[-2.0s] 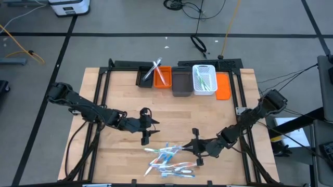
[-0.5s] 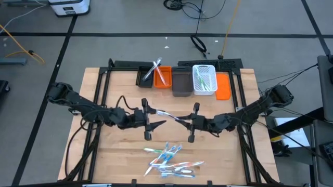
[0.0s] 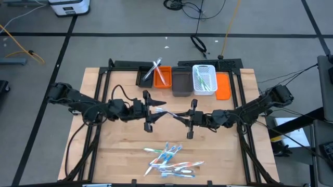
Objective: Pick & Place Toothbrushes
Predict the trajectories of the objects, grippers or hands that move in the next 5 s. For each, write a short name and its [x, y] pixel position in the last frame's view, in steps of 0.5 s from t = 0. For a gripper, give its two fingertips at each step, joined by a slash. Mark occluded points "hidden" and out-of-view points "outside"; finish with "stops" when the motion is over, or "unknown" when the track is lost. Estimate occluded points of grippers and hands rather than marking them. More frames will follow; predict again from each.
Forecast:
gray and white toothbrush: [171, 114] [168, 113] [165, 116] [155, 98] [143, 79] [141, 73] [141, 73] [141, 74] [143, 74] [144, 73] [146, 73]
robot's left gripper: [166, 103]/[167, 112] [168, 109]/[168, 110] [168, 112]/[168, 112] [154, 91]/[154, 91] [143, 67]/[143, 67] [140, 62]/[140, 62] [142, 61]/[142, 61] [142, 63]/[142, 63] [145, 66]/[145, 66] [145, 66]/[146, 67] [143, 65]/[147, 68]

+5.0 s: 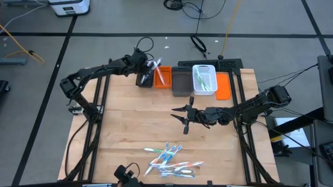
green and white toothbrush: [159, 151] [159, 151] [159, 151] [159, 151] [159, 151] [159, 151] [159, 151] [159, 151] [160, 147] [162, 133] [160, 119]
robot's left gripper: [143, 65]/[147, 68] [143, 73]/[147, 76] [148, 101]/[149, 106] [149, 124]/[149, 129] [150, 141]/[149, 146] [152, 146]/[151, 151] [152, 147]/[151, 152] [152, 147]/[152, 151] [153, 148]/[153, 148] [156, 134]/[156, 135] [154, 119]/[154, 120]

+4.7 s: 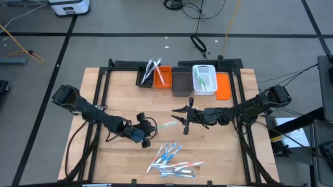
green and white toothbrush: [161, 127] [159, 111] [162, 111] [167, 114] [170, 116] [172, 117] [178, 112] [184, 107] [193, 94] [201, 80] [202, 76]
robot's left gripper: [156, 128]/[156, 129] [154, 112]/[154, 113] [161, 114]/[161, 115] [167, 116]/[167, 117] [168, 119]/[168, 120] [169, 118]/[169, 120] [167, 114]/[167, 118] [160, 113]/[161, 120] [159, 117]/[160, 124] stops
robot's right gripper: [171, 115]/[172, 111] [171, 115]/[172, 111] [171, 115]/[172, 111] [170, 118]/[171, 114] [170, 117]/[171, 113] [170, 116]/[170, 115] [171, 115]/[171, 114] [173, 111]/[174, 111] [187, 90]/[187, 89] [200, 78]/[200, 77] [207, 78]/[207, 78]

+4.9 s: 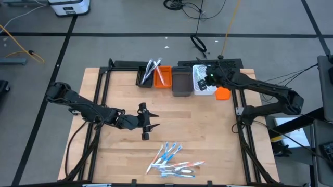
robot's right gripper: [205, 78]/[206, 77] [208, 81]/[209, 81] [207, 82]/[209, 82] [207, 81]/[210, 80] [202, 82]/[205, 80] [186, 105]/[188, 102] [188, 131]/[188, 127] [186, 141]/[186, 137] [181, 149]/[181, 145] [180, 151]/[179, 147] [181, 150]/[181, 150]

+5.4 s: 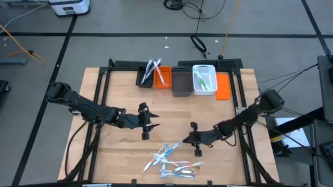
blue and white toothbrush: [169, 152] [167, 141] [166, 133] [165, 130] [165, 130] [164, 129] [164, 128] [163, 126] [162, 124] [163, 122] [163, 119]
lavender and white toothbrush: [166, 160] [164, 155] stops
robot's left gripper: [159, 117]/[160, 124] [161, 119]/[161, 127] [161, 120]/[161, 127] [161, 124]/[162, 130] [162, 126]/[162, 132] [162, 126]/[162, 132] [164, 122]/[164, 128] [164, 122]/[164, 128] [163, 126]/[163, 130] [163, 125]/[163, 125] [163, 124]/[163, 124]
robot's right gripper: [182, 142]/[182, 142] [183, 133]/[183, 133] [181, 125]/[181, 125] [178, 120]/[178, 120] [178, 119]/[178, 119] [176, 115]/[176, 115] [177, 116]/[177, 116] [177, 117]/[177, 117] [176, 116]/[176, 116] [176, 115]/[176, 114] [177, 115]/[178, 109]

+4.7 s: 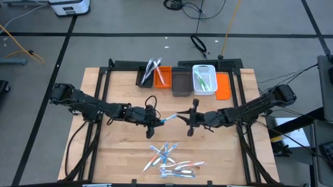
blue and white toothbrush: [163, 121] [163, 118] [164, 115] [164, 115] [165, 113] [165, 114] [165, 113] [168, 104] [175, 89] [181, 79] [185, 76]
robot's left gripper: [163, 124]/[164, 125] [163, 123]/[163, 123] [165, 117]/[165, 118] [166, 116]/[167, 117] [167, 115]/[167, 115] [167, 114]/[167, 116] [165, 110]/[166, 117] [160, 108]/[162, 119] [157, 111]/[159, 121] stops
robot's right gripper: [176, 114]/[177, 112] [177, 116]/[179, 109] [175, 119]/[176, 112] [171, 114]/[171, 106] [168, 115]/[168, 109] [169, 112]/[169, 112] [168, 112]/[168, 111] [171, 99]/[172, 99] [178, 81]/[178, 80] [184, 72]/[185, 72] [188, 70]/[188, 70]

